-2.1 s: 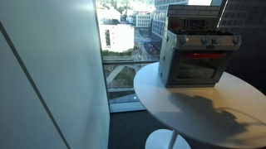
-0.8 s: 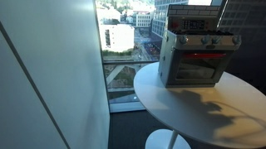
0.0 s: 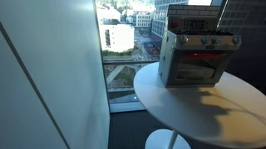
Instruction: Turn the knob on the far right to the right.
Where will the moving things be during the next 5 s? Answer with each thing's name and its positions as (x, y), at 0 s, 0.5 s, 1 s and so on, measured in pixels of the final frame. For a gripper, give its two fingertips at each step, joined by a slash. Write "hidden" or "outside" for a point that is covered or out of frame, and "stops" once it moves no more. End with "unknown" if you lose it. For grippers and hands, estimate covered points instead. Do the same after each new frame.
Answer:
black robot gripper: outside (263, 25)/(264, 28) (259, 24)/(264, 28) (252, 27)/(264, 31) (244, 33)/(261, 36) (239, 35)/(255, 39) (236, 37)/(250, 40) (235, 37)/(247, 40) (234, 37)/(245, 39) (234, 37)/(242, 40) (235, 38)/(240, 40)

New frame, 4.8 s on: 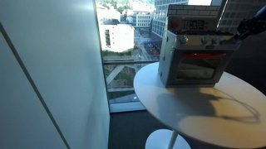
black robot gripper: (234, 38)/(240, 40) (235, 38)/(239, 40) (236, 38)/(239, 40) (236, 38)/(239, 40) (237, 38)/(239, 40) (237, 38)/(239, 40) (237, 38)/(238, 40) (238, 37)/(238, 40) (243, 32)/(243, 34) (248, 27)/(248, 29) (251, 24)/(251, 26)

